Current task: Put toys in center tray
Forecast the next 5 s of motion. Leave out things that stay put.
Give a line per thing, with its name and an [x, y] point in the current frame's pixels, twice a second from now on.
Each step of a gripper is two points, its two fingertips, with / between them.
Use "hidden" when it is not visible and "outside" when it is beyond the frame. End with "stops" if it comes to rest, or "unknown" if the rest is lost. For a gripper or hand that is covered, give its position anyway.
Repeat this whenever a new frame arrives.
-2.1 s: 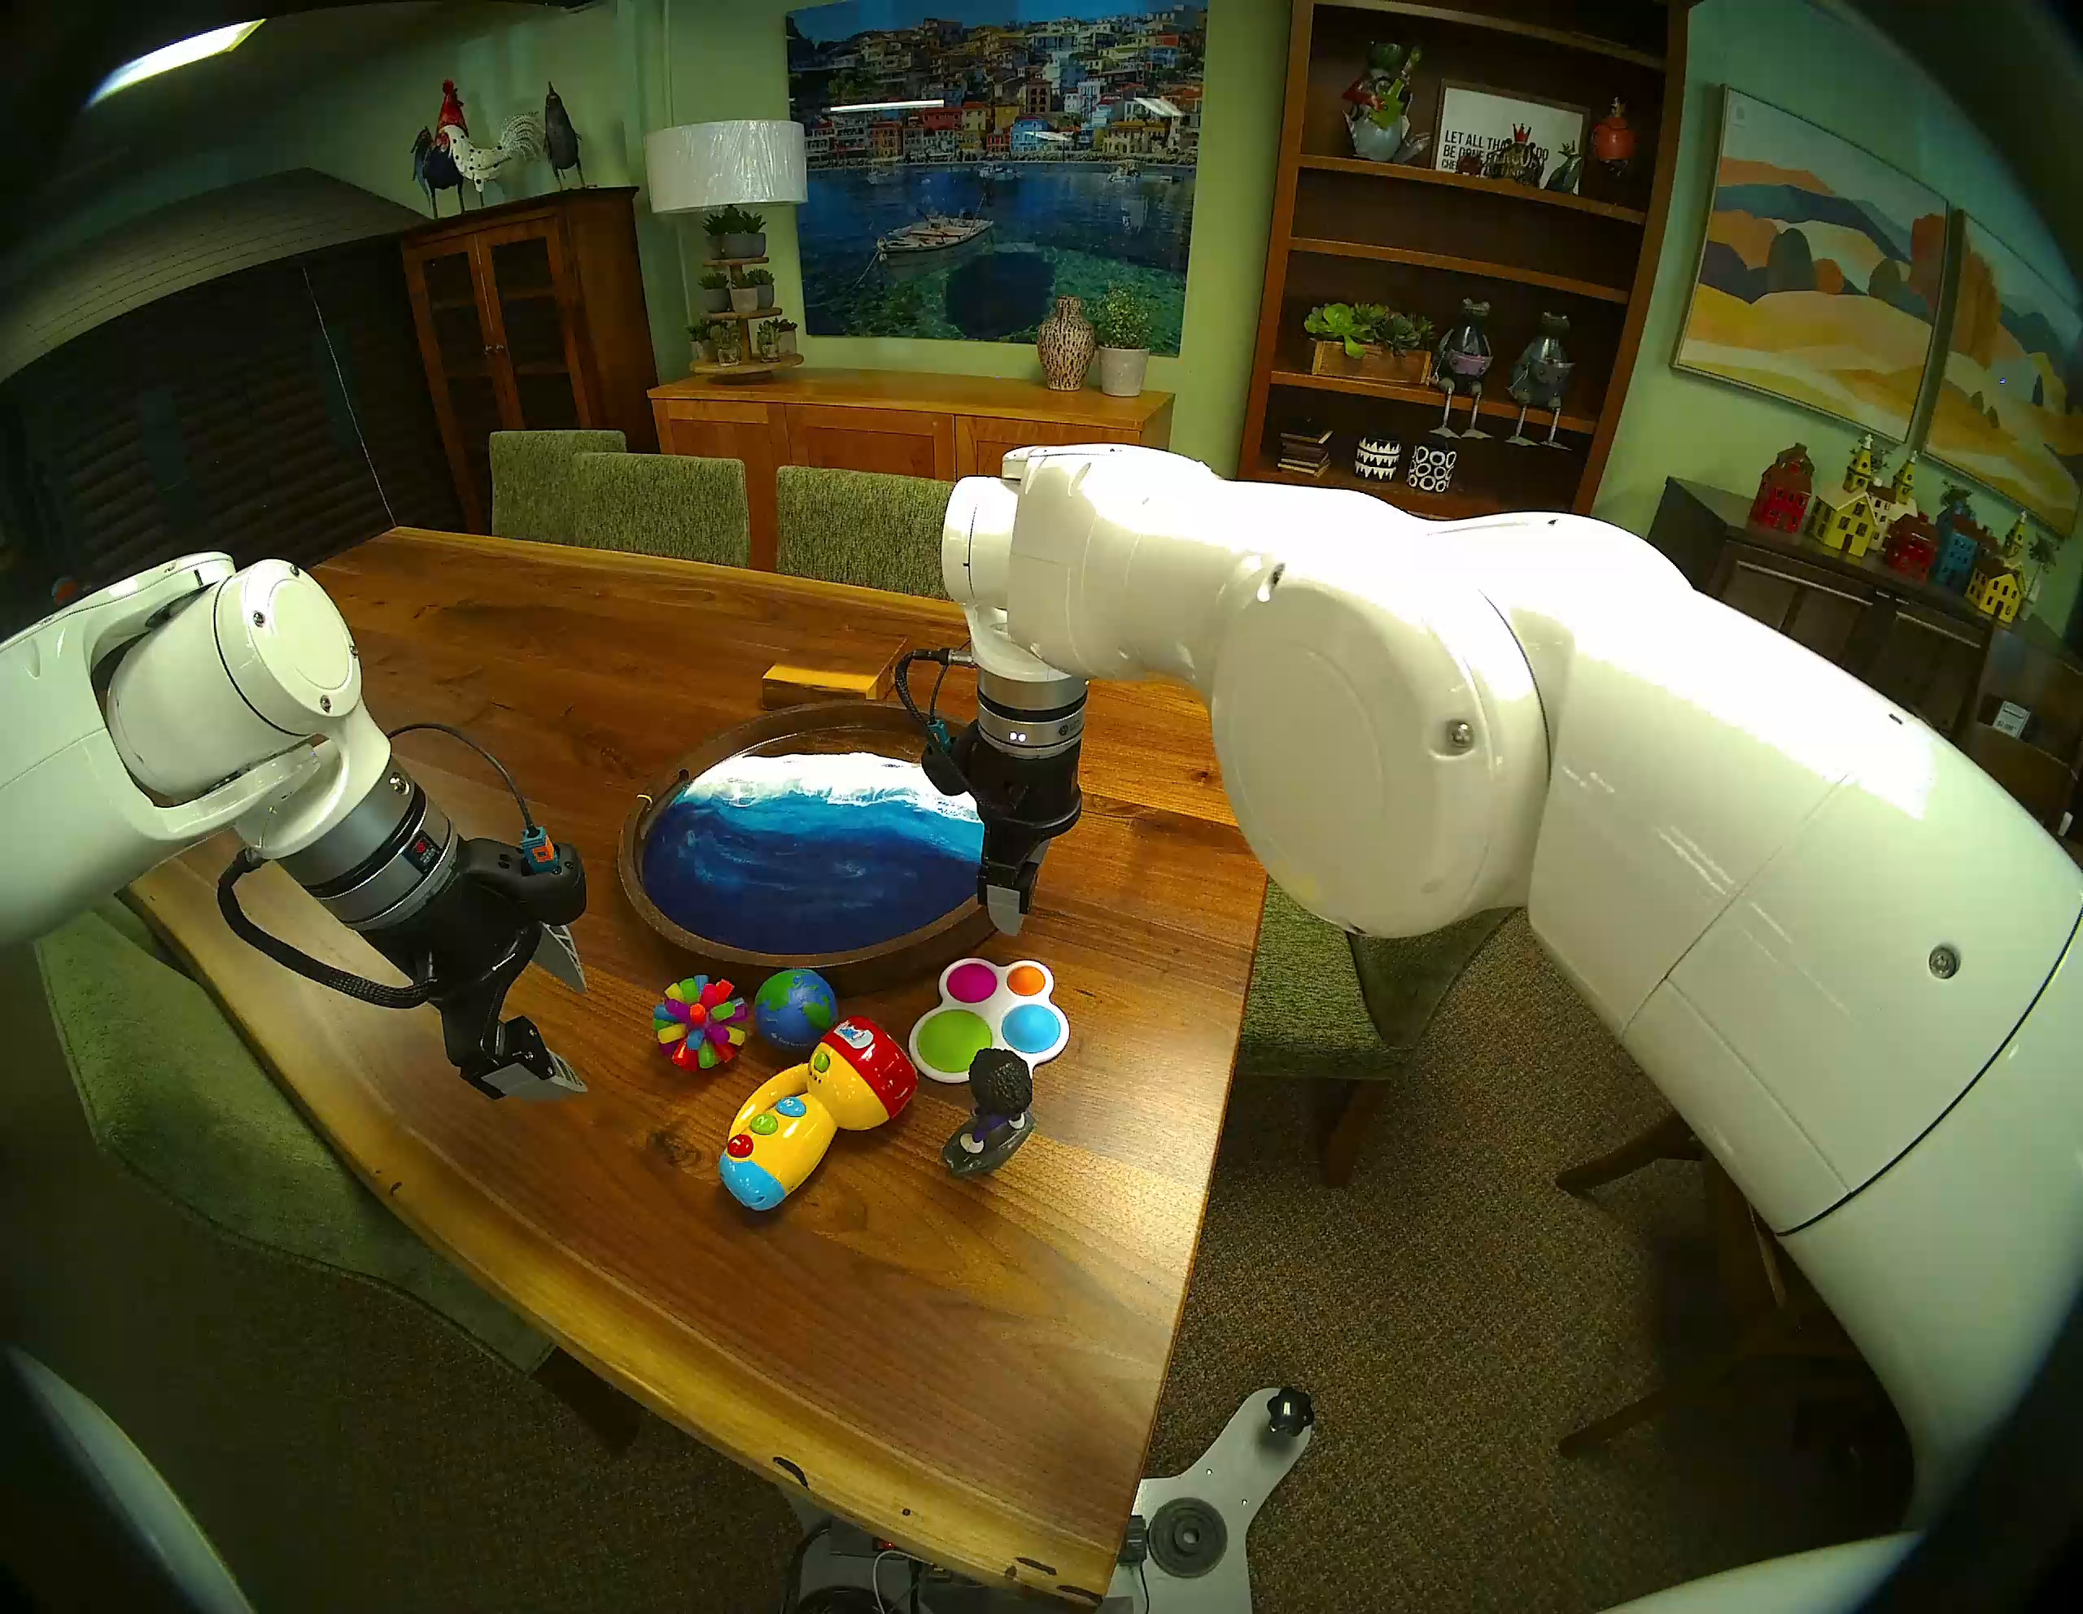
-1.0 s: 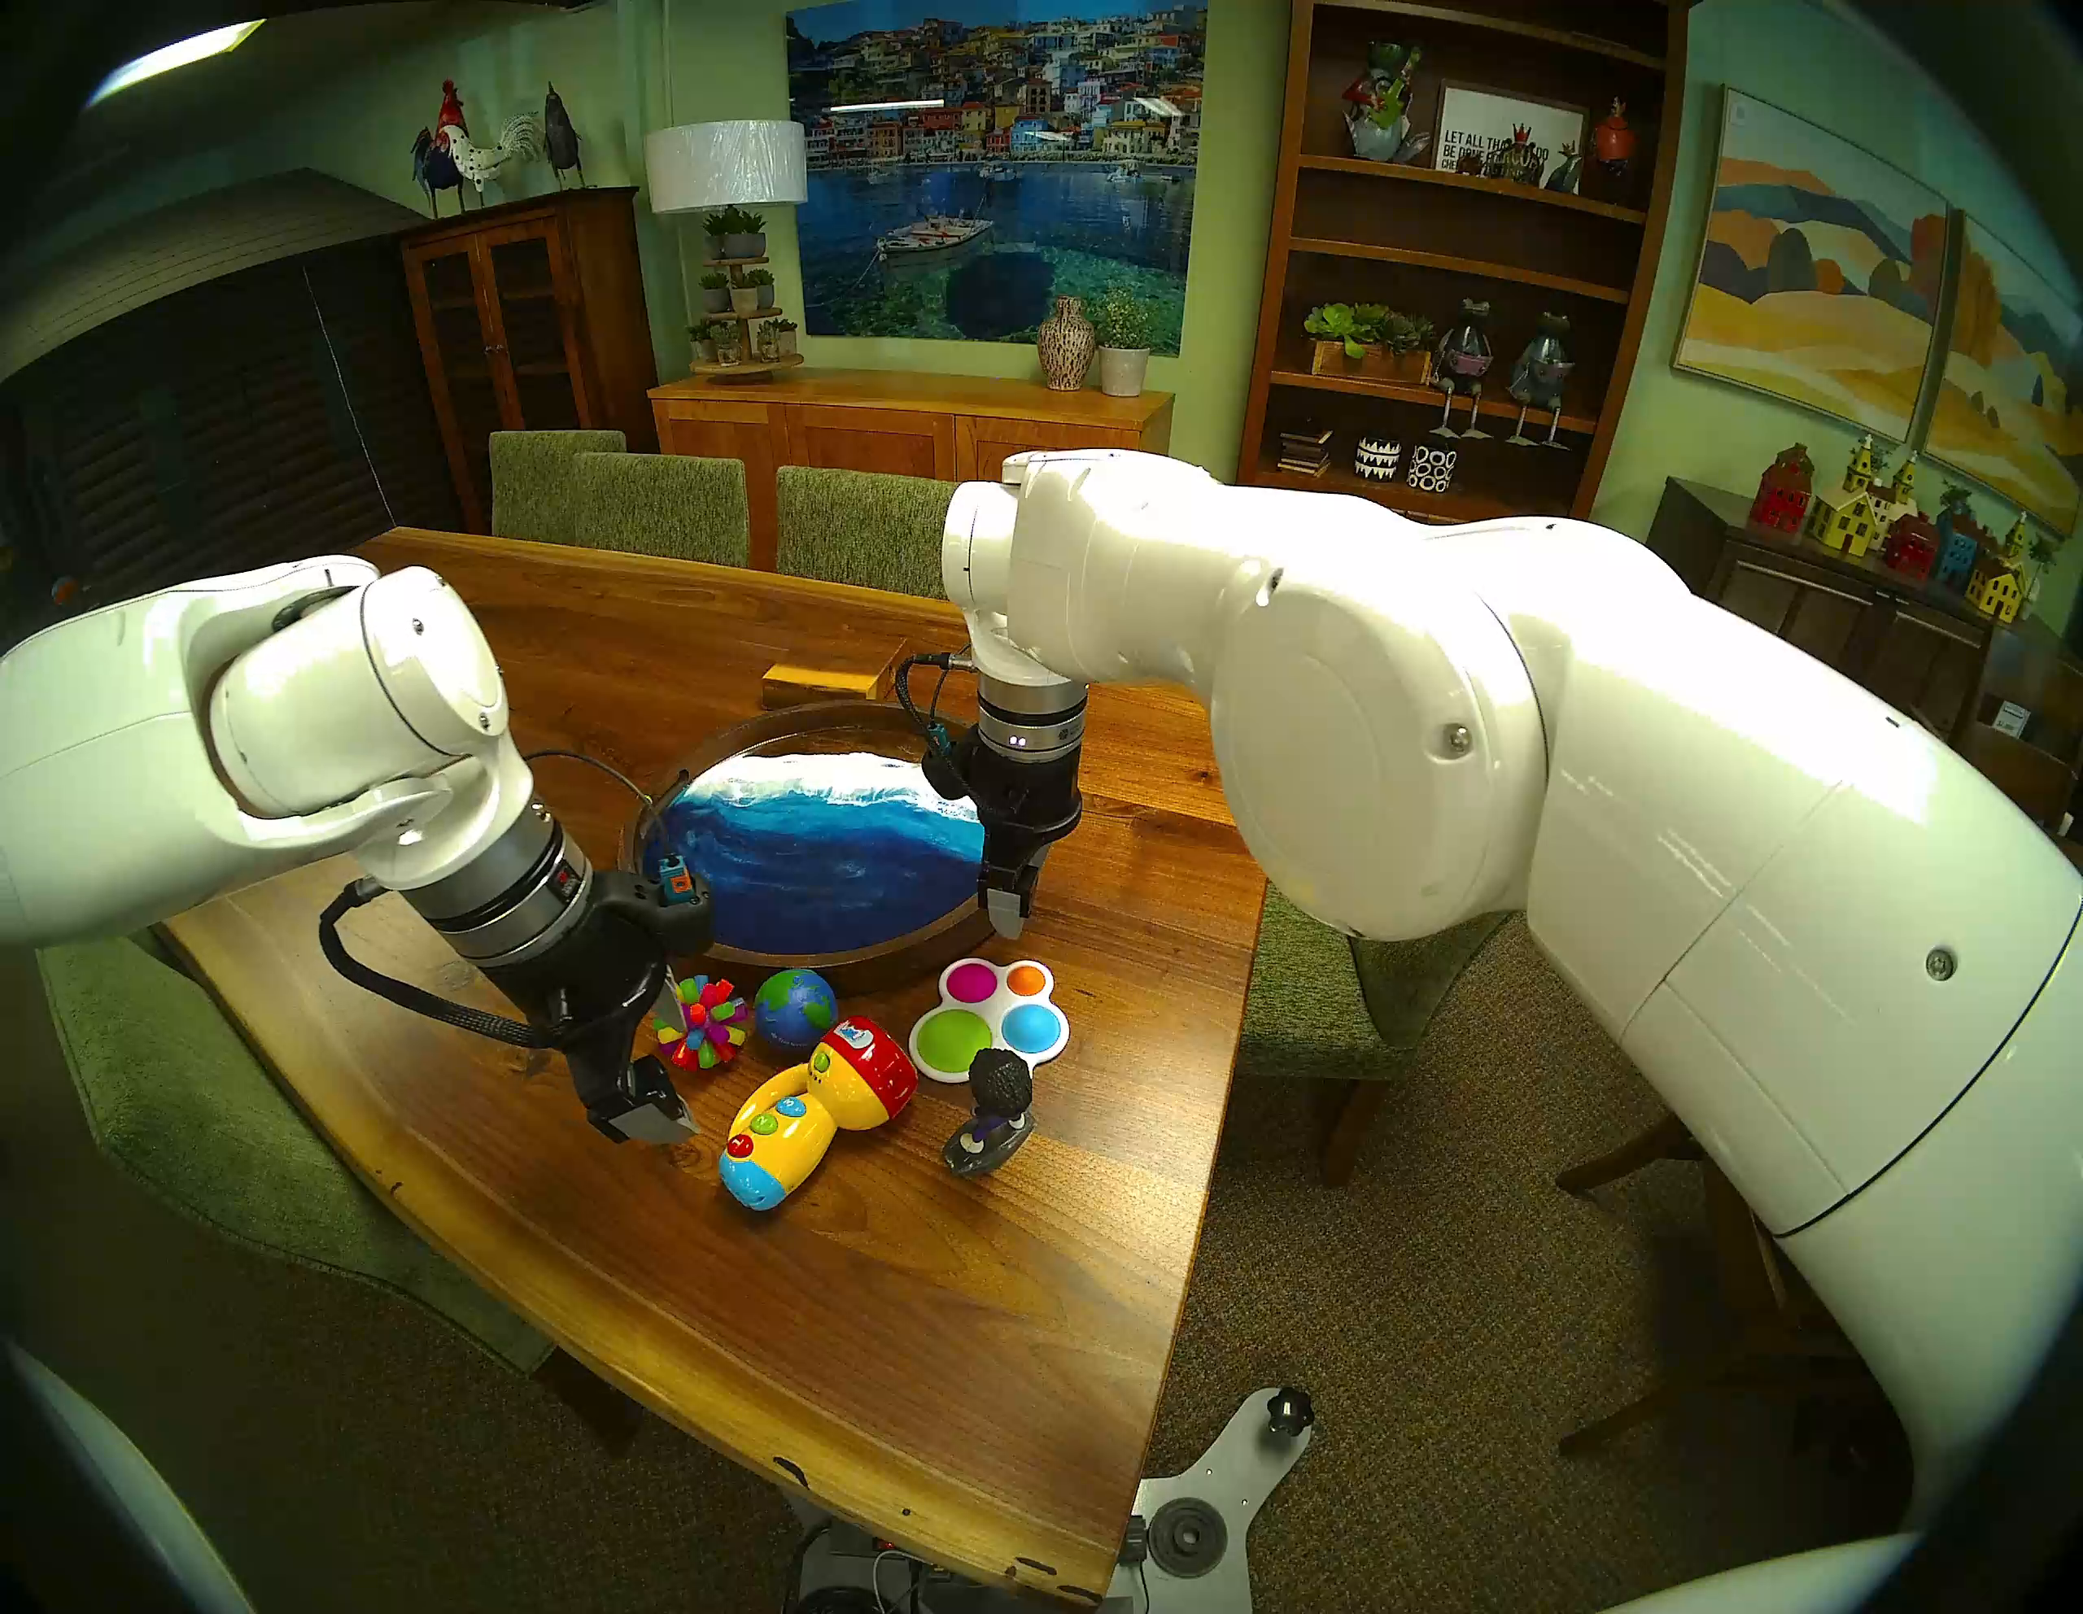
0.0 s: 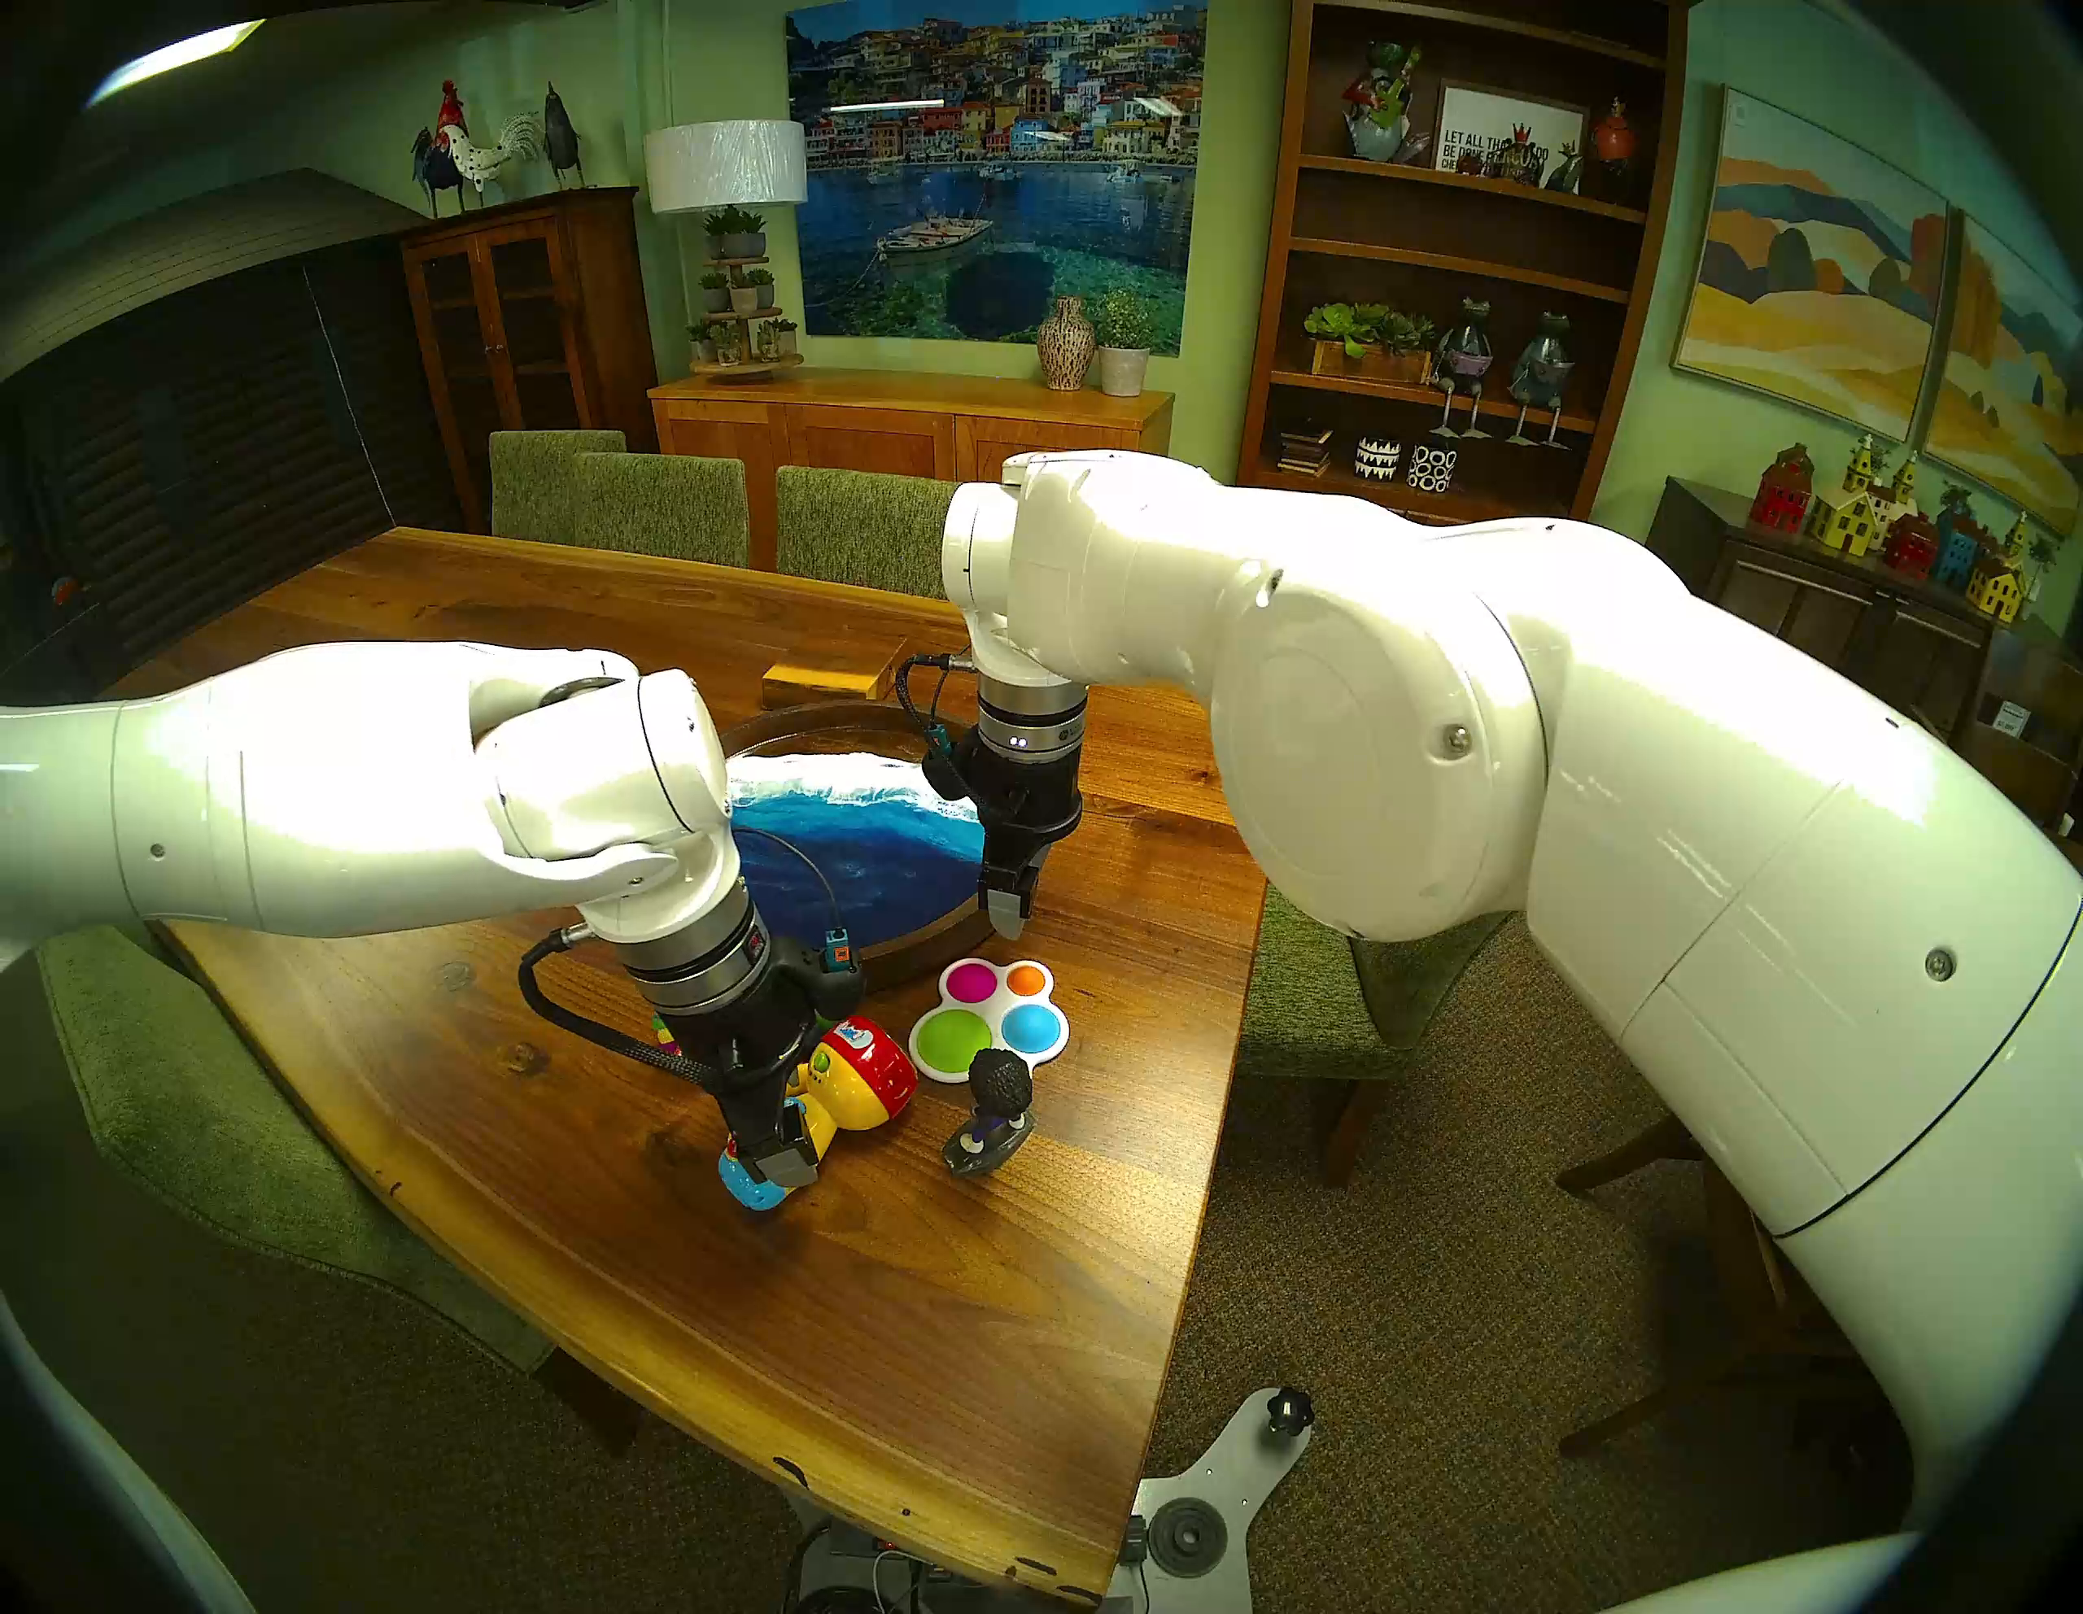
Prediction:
yellow and red toy microphone: [817, 1113] [812, 1124] [820, 1084] [782, 955] [738, 889] [756, 878] [786, 877] stops
robot's left gripper: [781, 1054]/[794, 1147] [799, 1096]/[804, 1123] [810, 1040]/[814, 1064] [771, 900]/[779, 917] [714, 863]/[724, 878] [745, 852]/[754, 866] [779, 853]/[789, 865] [770, 855]/[785, 881] [770, 827]/[793, 877] [761, 763]/[779, 816] [700, 807]/[707, 862]

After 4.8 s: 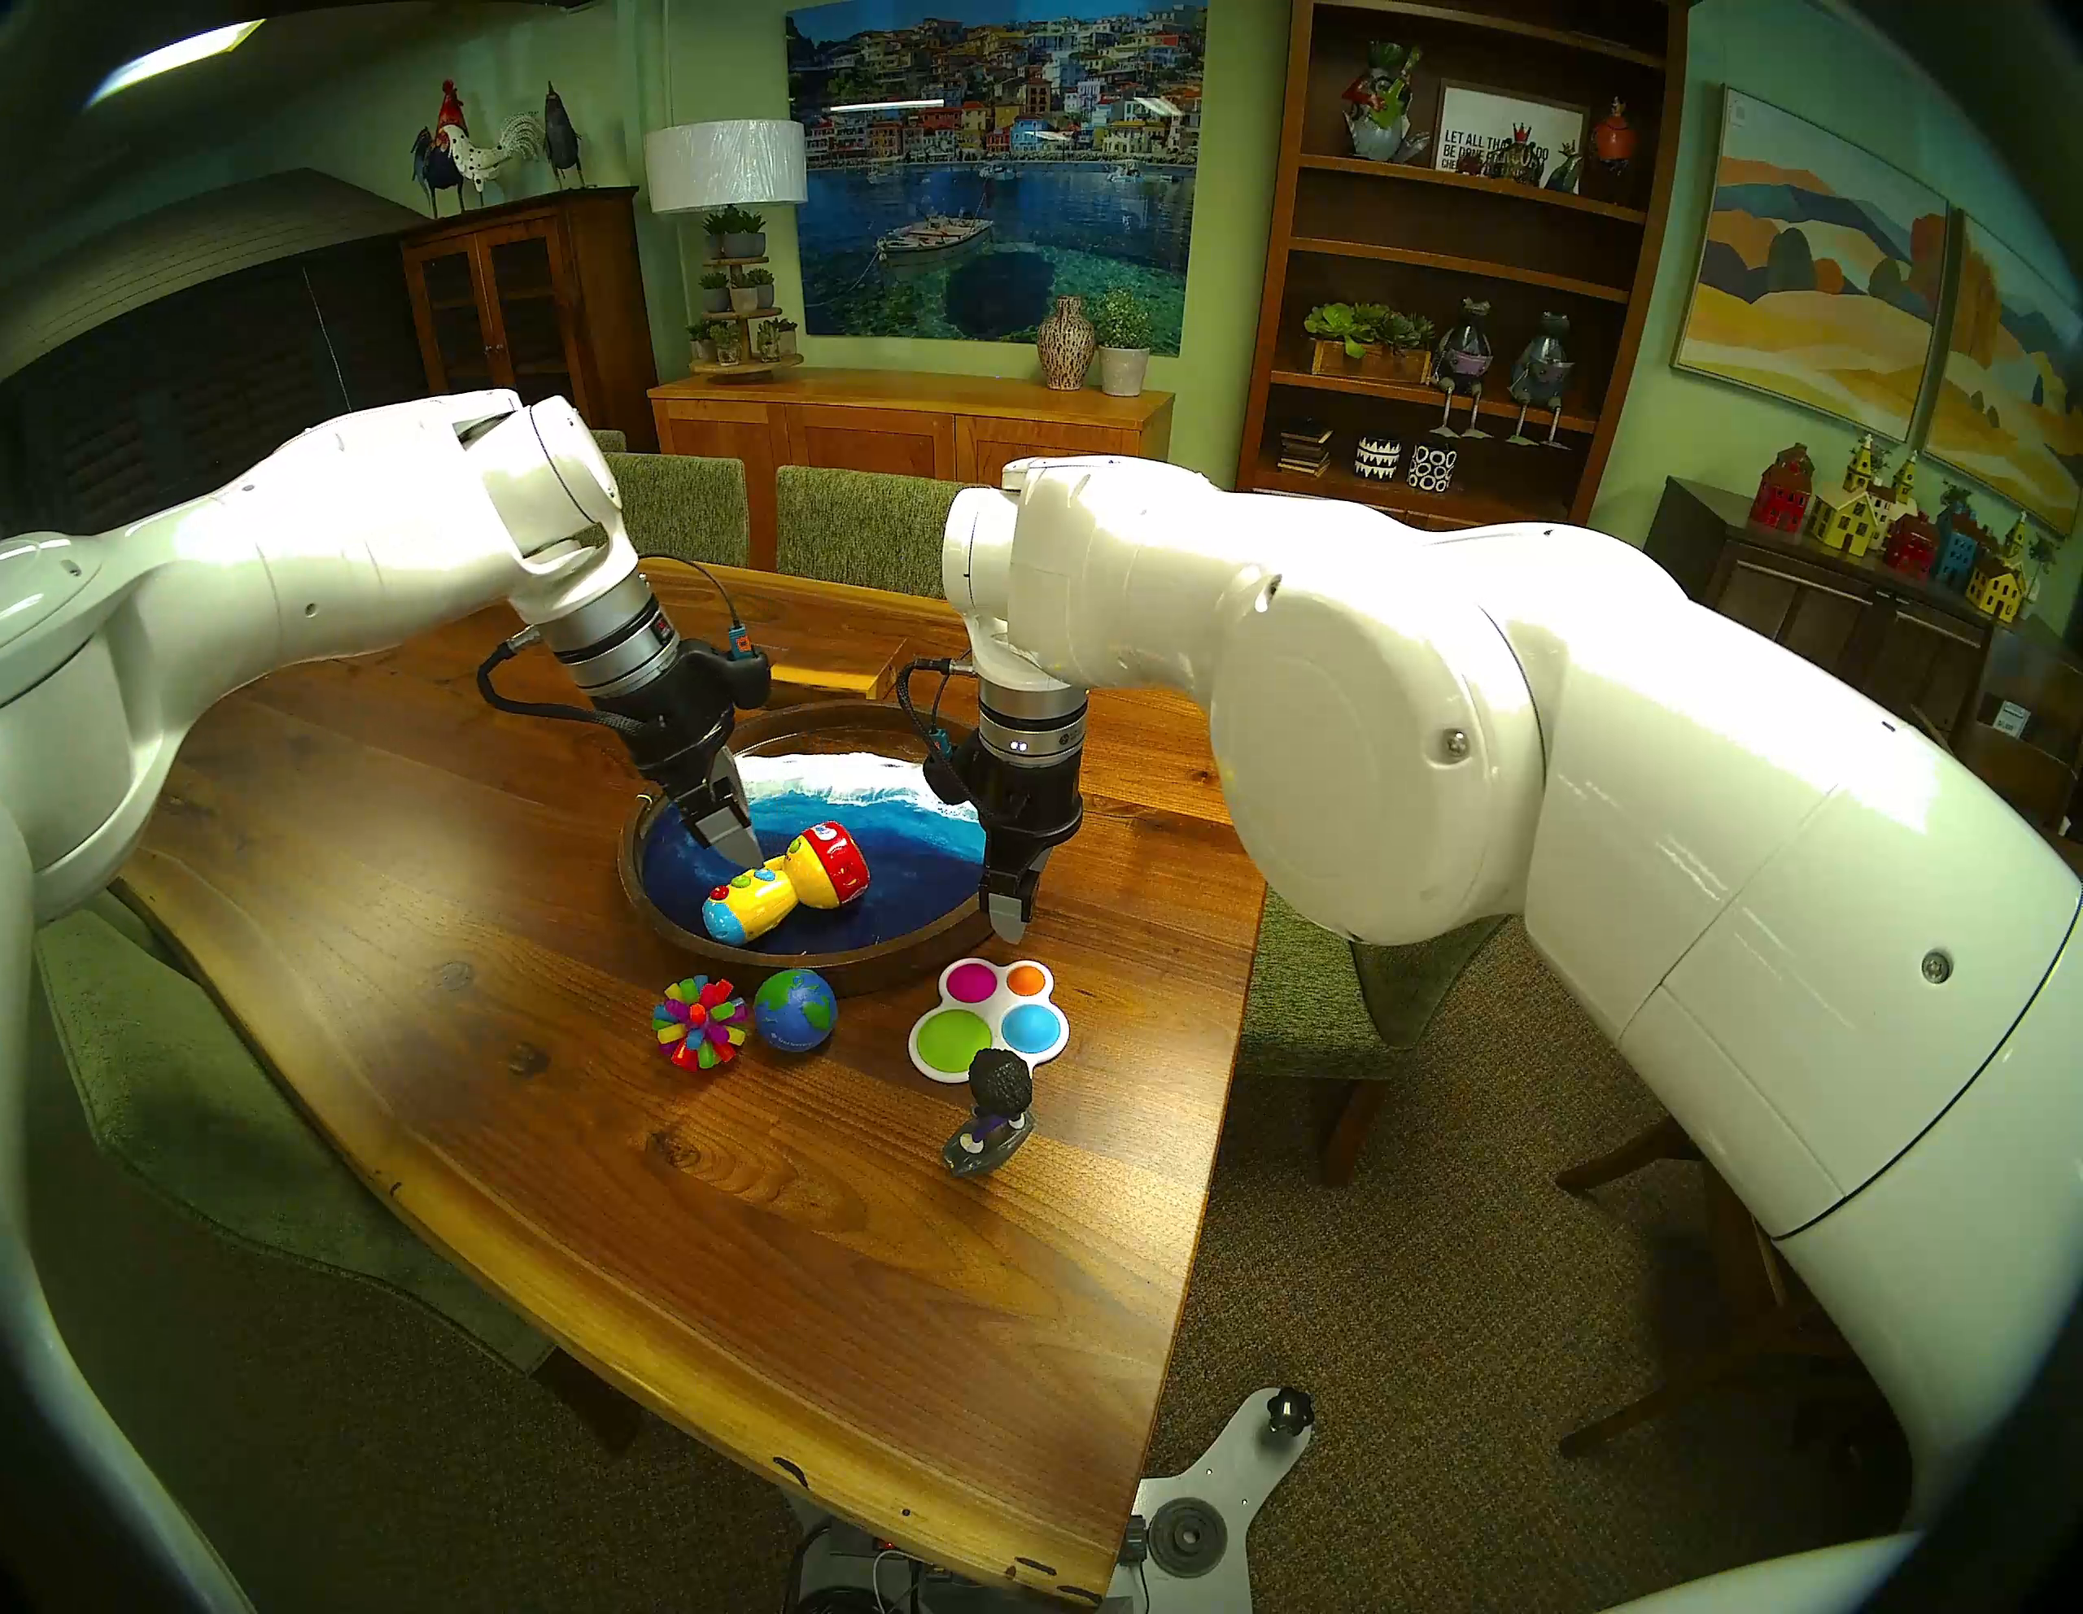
multicolored spiky ball: [700, 1022] [700, 1022] [700, 1022] [700, 1022] [700, 1022] [700, 1022] [700, 1022] [701, 1022] [702, 1022] [703, 1022] [689, 939]
robot's left gripper: [725, 776]/[737, 829] [665, 884]/[664, 945] [635, 1002]/[620, 1075] [634, 987]/[608, 1078] [589, 940]/[582, 1043] [578, 956]/[582, 1053] [612, 953]/[620, 1042] [653, 949]/[662, 1033] [669, 976]/[677, 1047] [652, 1000]/[654, 1021] [637, 915]/[640, 935]

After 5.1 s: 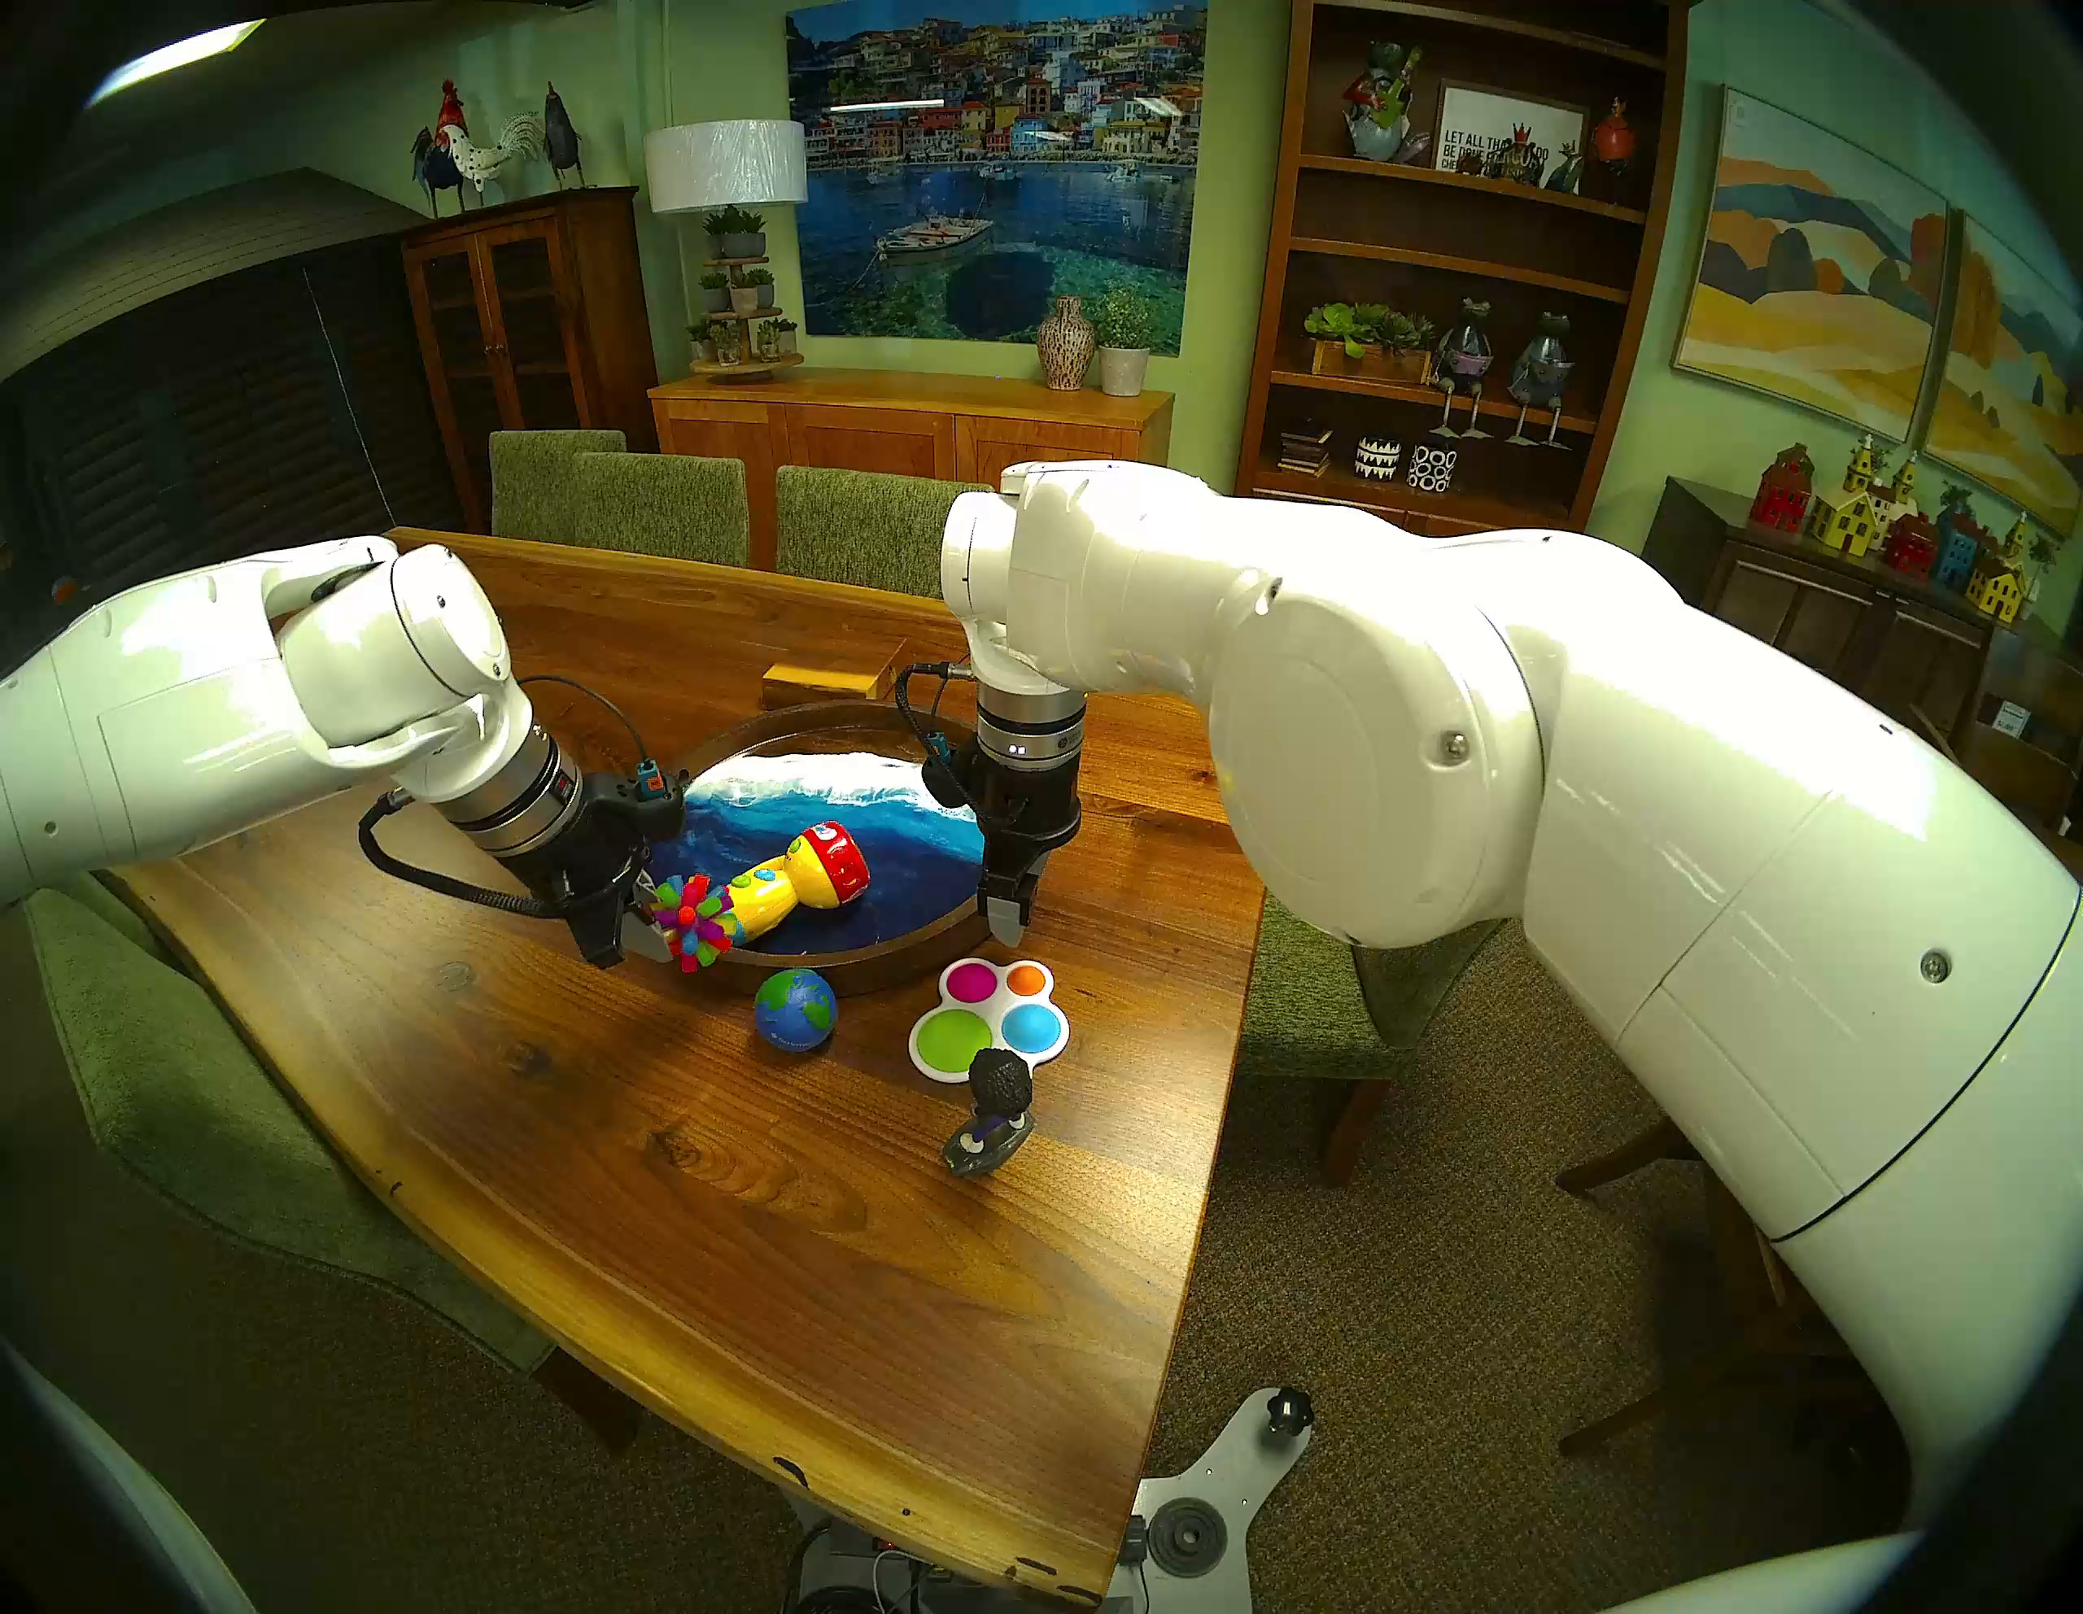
multicolored spiky ball: [687, 921] [719, 853] [705, 834] [694, 850] [755, 810] [850, 782] hidden hidden hidden hidden hidden
robot's left gripper: [641, 900]/[644, 919] [675, 834]/[681, 850] [665, 809]/[672, 822] [646, 813]/[664, 839] [676, 807]/[705, 861] [716, 797]/[728, 859] [718, 881]/[712, 955] [722, 910]/[725, 995] [738, 929]/[748, 1011] [763, 932]/[774, 1012] [776, 980]/[778, 1002]

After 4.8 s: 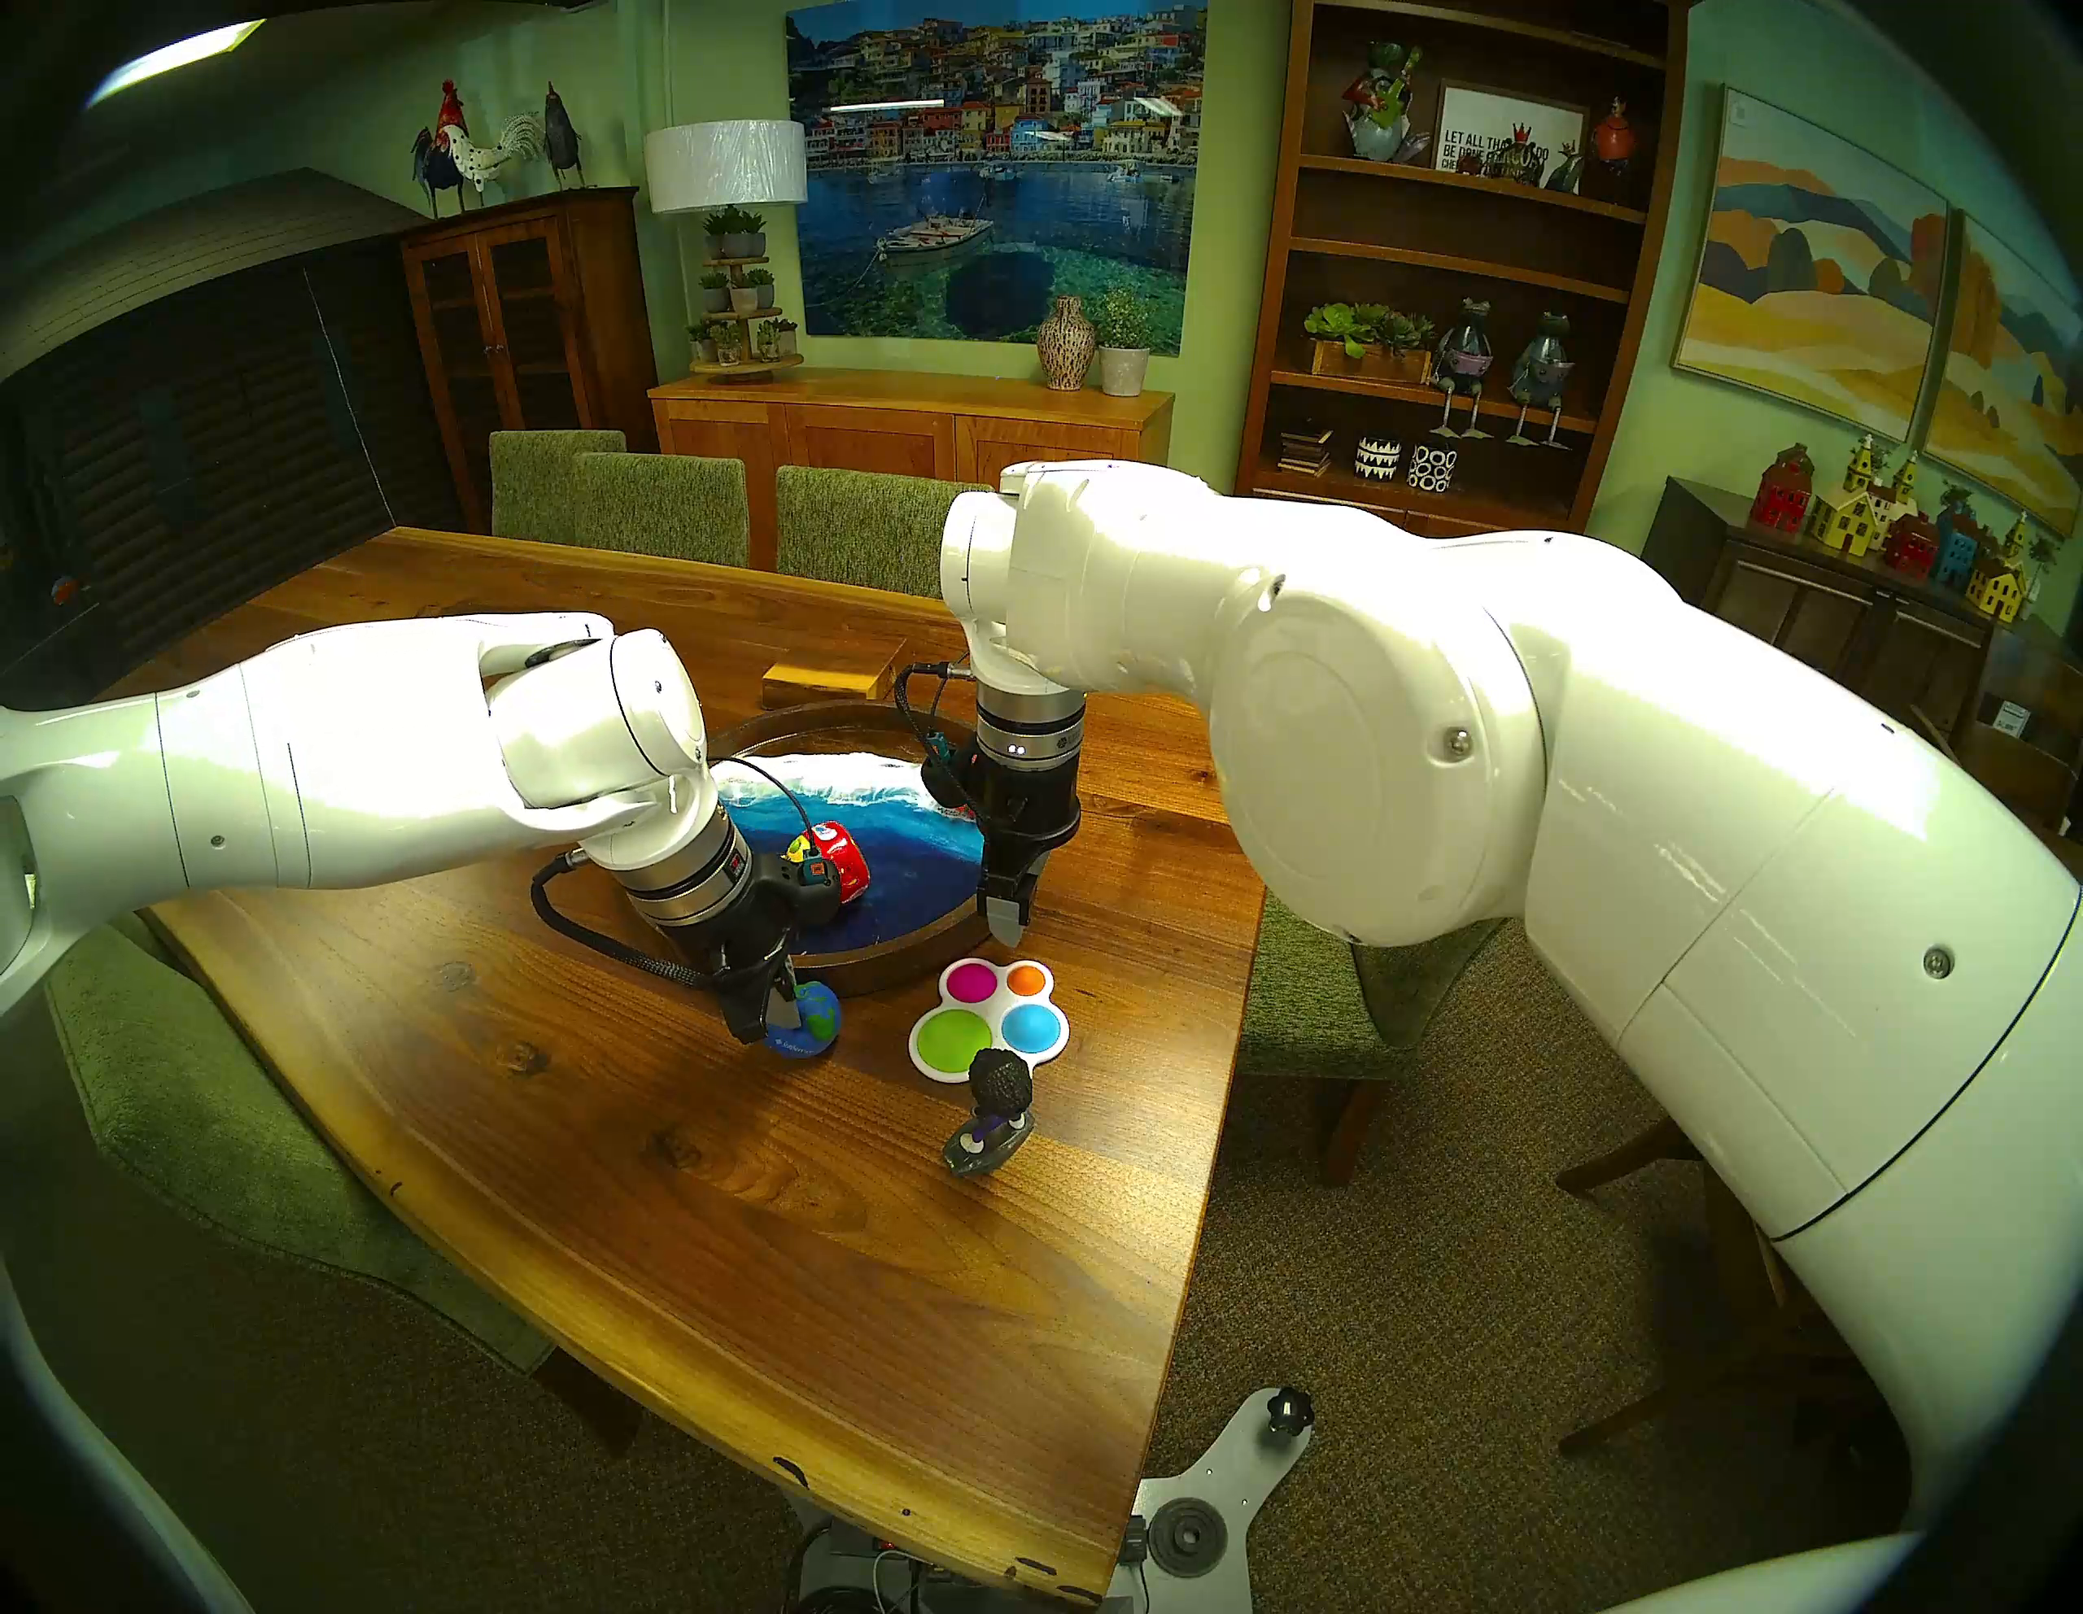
blue and green globe ball: [801, 1018] [801, 997] [801, 935] [824, 908] [840, 918] stops
robot's left gripper: [776, 951]/[783, 1028] [774, 970]/[774, 975] [773, 891]/[774, 894] [808, 872]/[809, 874] [815, 876]/[819, 889] [795, 847]/[818, 922] [709, 878]/[726, 958] [627, 898]/[637, 984] [592, 903]/[596, 995] stops
robot's right gripper: [1039, 845]/[1014, 909] [1039, 845]/[1014, 909] [1039, 844]/[1014, 909] [1039, 844]/[1014, 909] [1039, 844]/[1014, 909] [1039, 844]/[1014, 909] [1039, 844]/[1014, 909] [1039, 844]/[1014, 909] [1039, 844]/[1014, 909] [1063, 881]/[1037, 945] [1038, 946]/[1011, 1008]

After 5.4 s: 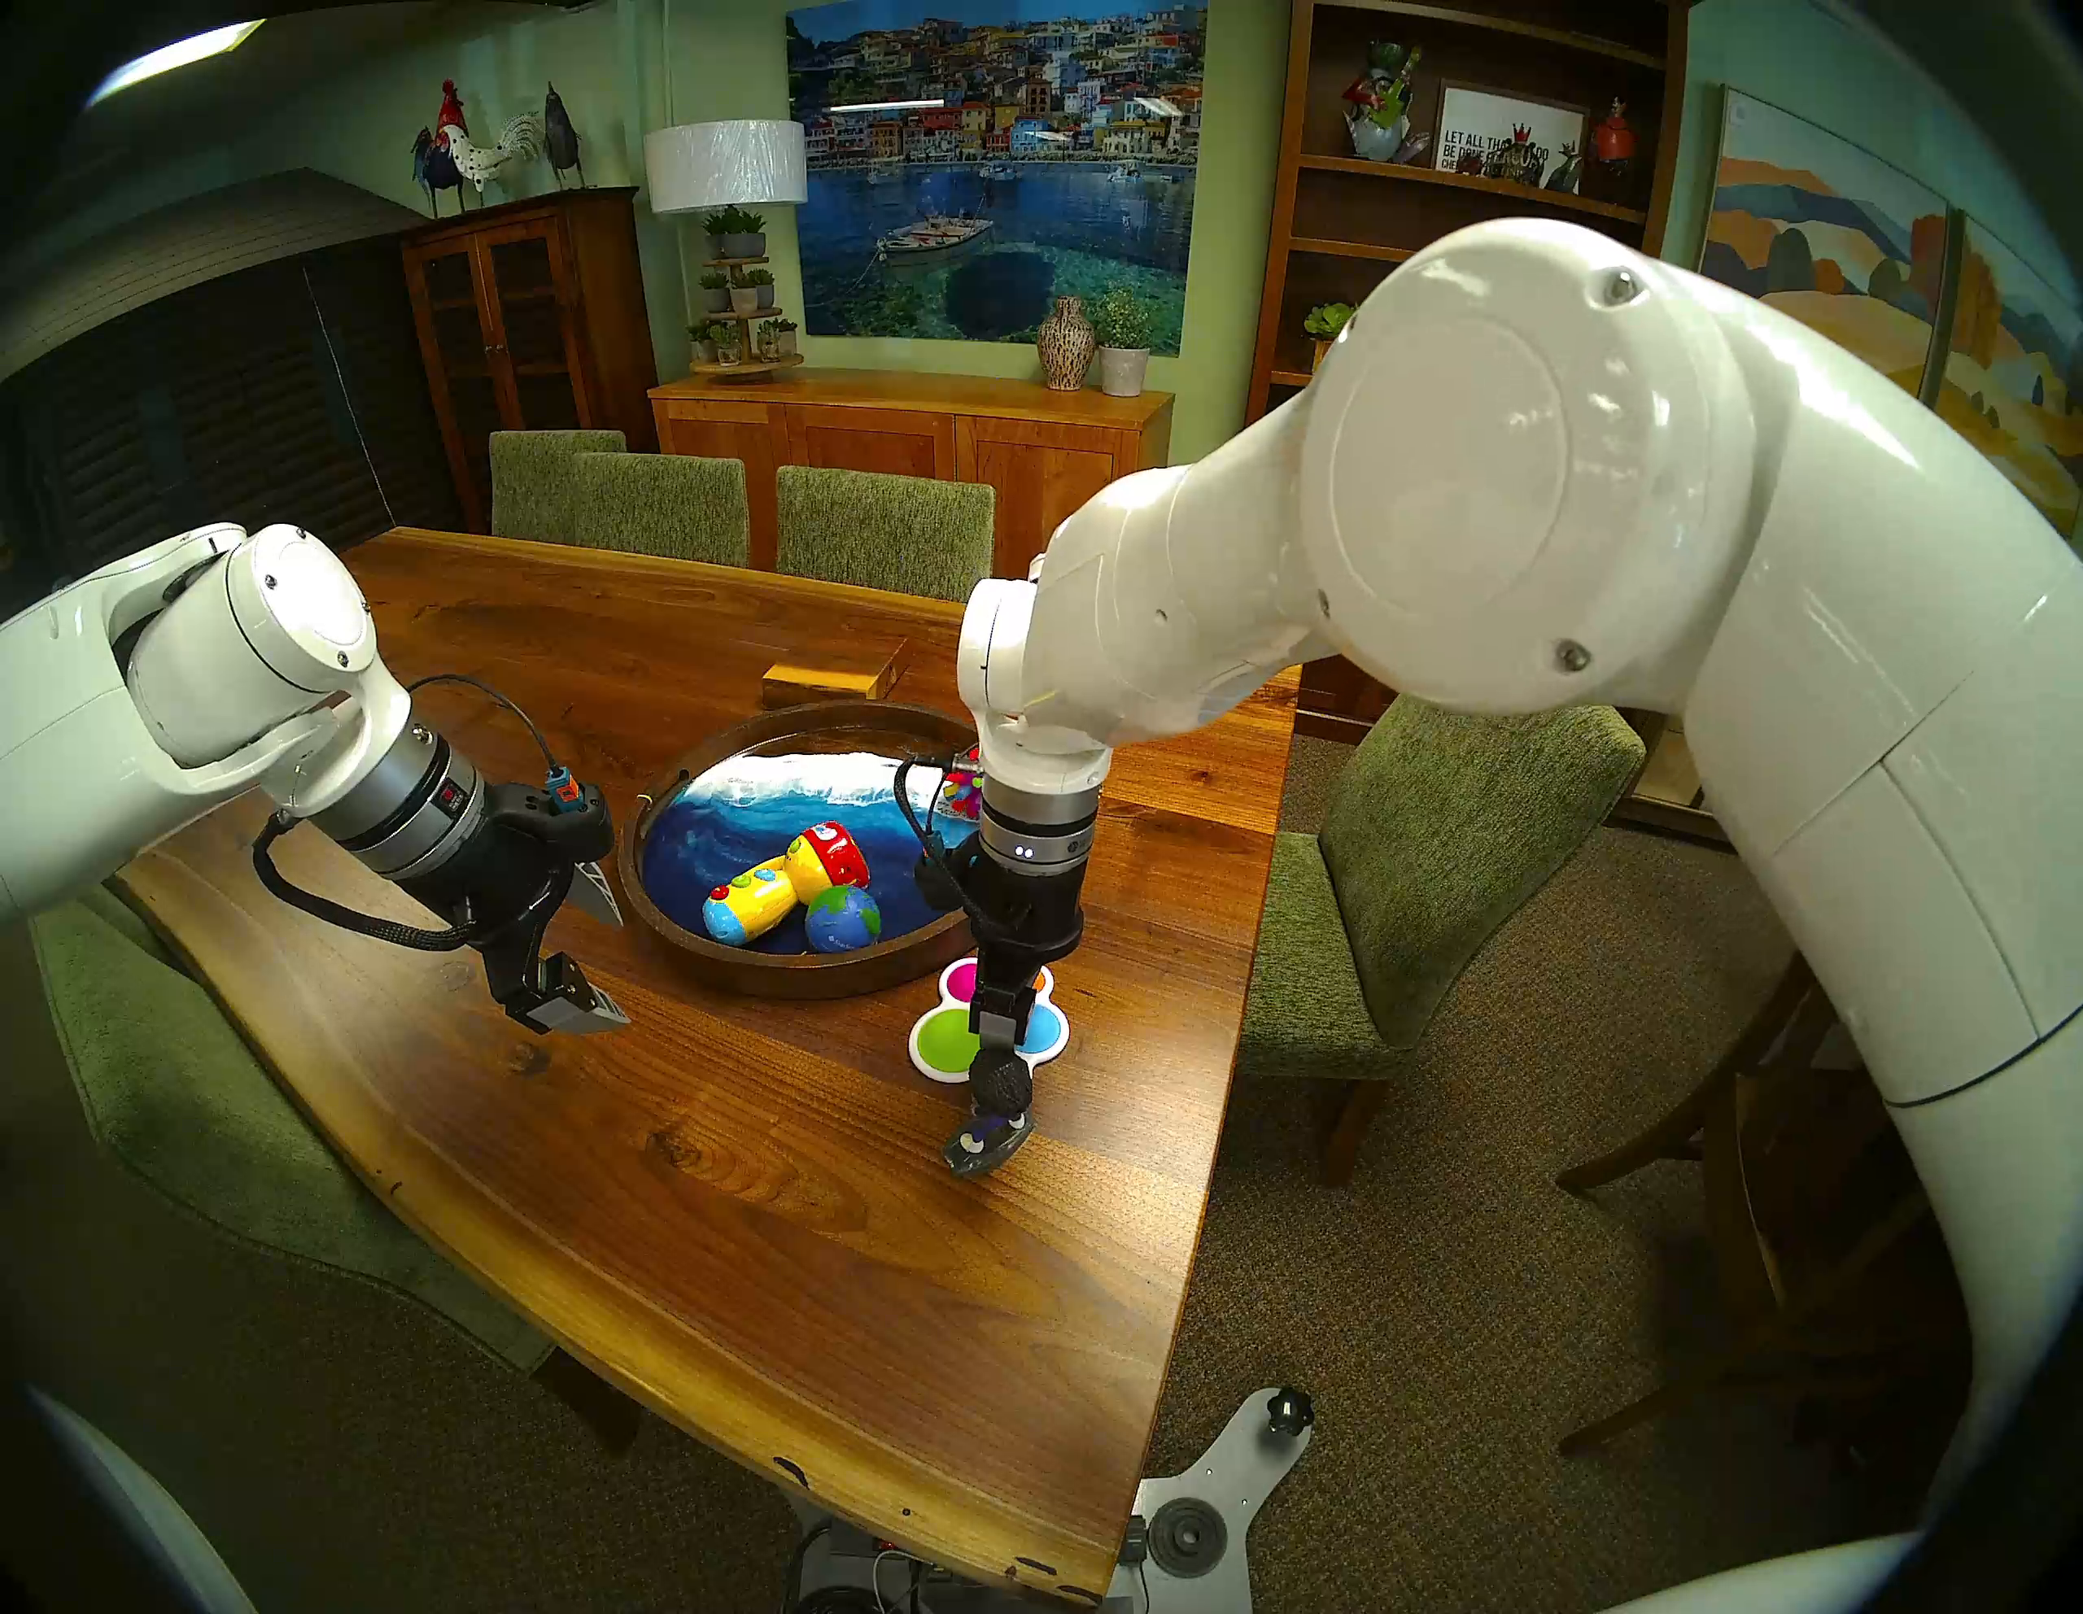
white pop toy with colored bubbles: [989, 1018] [989, 1018] [989, 1018] [989, 1016] [999, 1015] [1015, 1015] [1028, 948] [1015, 891] [980, 862] [963, 847] [952, 839]
robot's right gripper: [1032, 956]/[1007, 1026] [1029, 959]/[1005, 1035] [1038, 944]/[1014, 1021] [1040, 961]/[1017, 1027] [1029, 990]/[1028, 992] [1046, 973]/[1045, 975] [1048, 904]/[1047, 906] [1038, 826]/[1037, 828] [993, 817]/[992, 819] [978, 796]/[977, 798] [957, 791]/[957, 793]

